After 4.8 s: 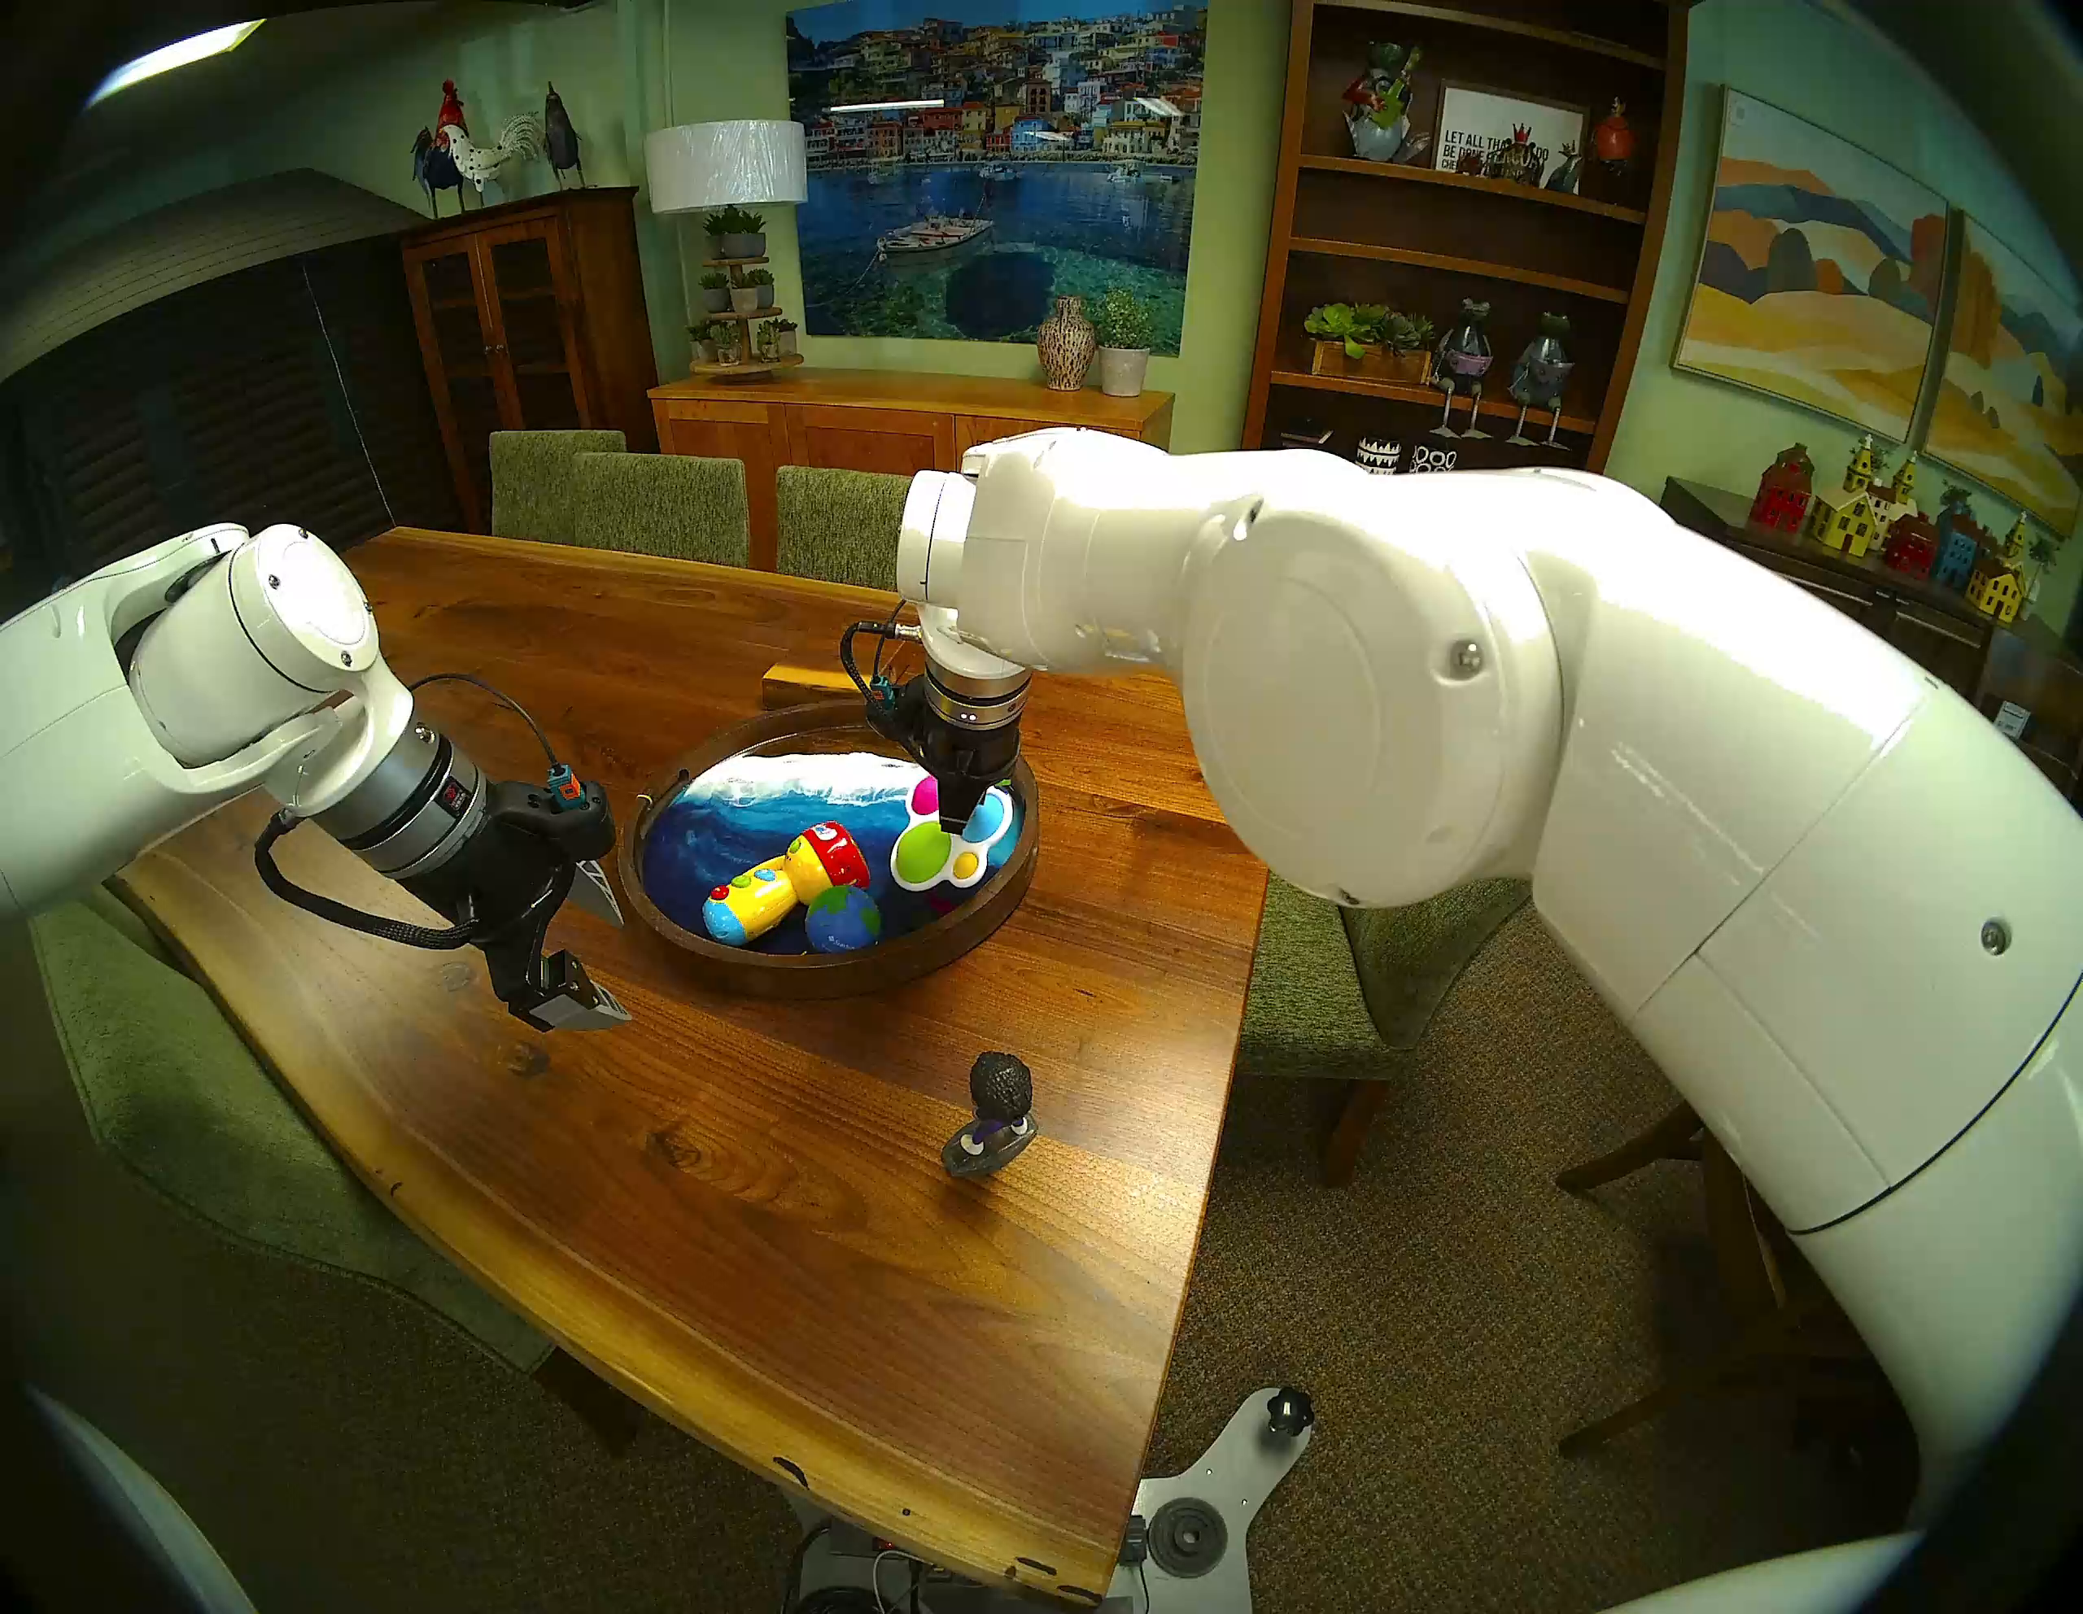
robot's right gripper: [965, 785]/[964, 787] [948, 808]/[947, 810] [944, 800]/[943, 802] [981, 777]/[962, 849] [1025, 812]/[1001, 876] [1040, 802]/[1016, 871] [1053, 845]/[1024, 914] [1068, 876]/[1035, 946] [1082, 889]/[1043, 959] [1068, 952]/[1024, 1024] [1031, 1077]/[987, 1168]

